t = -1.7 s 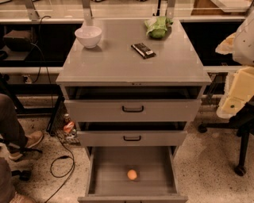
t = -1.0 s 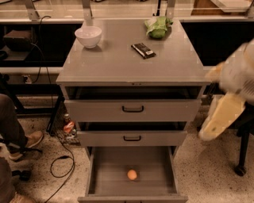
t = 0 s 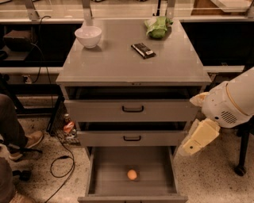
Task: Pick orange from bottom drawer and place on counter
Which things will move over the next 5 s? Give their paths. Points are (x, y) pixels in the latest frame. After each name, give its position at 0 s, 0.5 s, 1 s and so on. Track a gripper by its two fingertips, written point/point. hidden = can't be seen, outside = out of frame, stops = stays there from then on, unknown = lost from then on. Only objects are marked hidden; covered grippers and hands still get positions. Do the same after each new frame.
robot gripper: (190, 100)/(181, 153) (189, 110)/(177, 158) (181, 128)/(167, 170) (170, 149)/(155, 183) (164, 160)/(148, 190) (165, 160)/(150, 190) (166, 162)/(152, 189) (166, 165)/(152, 188) (163, 165)/(150, 188) (158, 161)/(146, 185) (151, 156)/(140, 181)

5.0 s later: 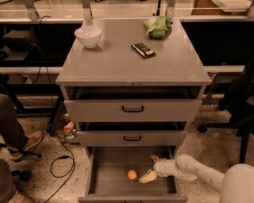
orange: (132, 174) (132, 174) (132, 174) (132, 174) (132, 174) (132, 175) (132, 176) (127, 183) (126, 184) (129, 182) (136, 179)
robot gripper: (151, 156)/(140, 181) (149, 156)/(138, 182) (146, 159)/(136, 184) (143, 163)/(134, 188) (140, 165)/(132, 190) (137, 167)/(130, 192) (133, 168)/(128, 193) (126, 176)/(125, 190) (126, 178)/(125, 188) (129, 175)/(129, 186) (137, 172)/(137, 184)

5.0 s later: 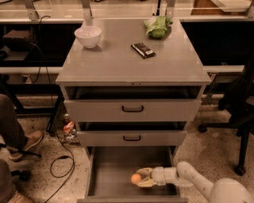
orange: (136, 179) (143, 177) (149, 176) (157, 174) (160, 174) (158, 171) (156, 160) (155, 145) (153, 129) (155, 121) (157, 106)
robot gripper: (137, 172)/(137, 184) (144, 170)/(144, 183) (150, 169)/(149, 182) (159, 166)/(157, 182) (161, 165)/(160, 182) (159, 163)/(158, 180) (158, 151)/(157, 169) (156, 136)/(155, 155) (154, 120)/(154, 140) (157, 112)/(155, 131) (159, 97)/(156, 115)

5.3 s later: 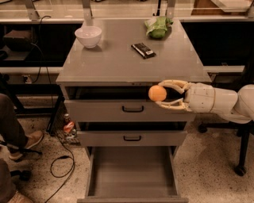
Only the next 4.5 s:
orange: (158, 94) (158, 93) (158, 90) (159, 79) (158, 70) (160, 62) (160, 57) (159, 57) (158, 57) (157, 55)
robot gripper: (159, 84)/(156, 102) (159, 83)/(157, 101) (160, 80)/(157, 98) (160, 70)/(158, 86) (159, 61)/(157, 76) (162, 54)/(158, 67) (162, 50)/(158, 62) (161, 50)/(157, 61) (160, 50)/(156, 61) (164, 48)/(158, 71)

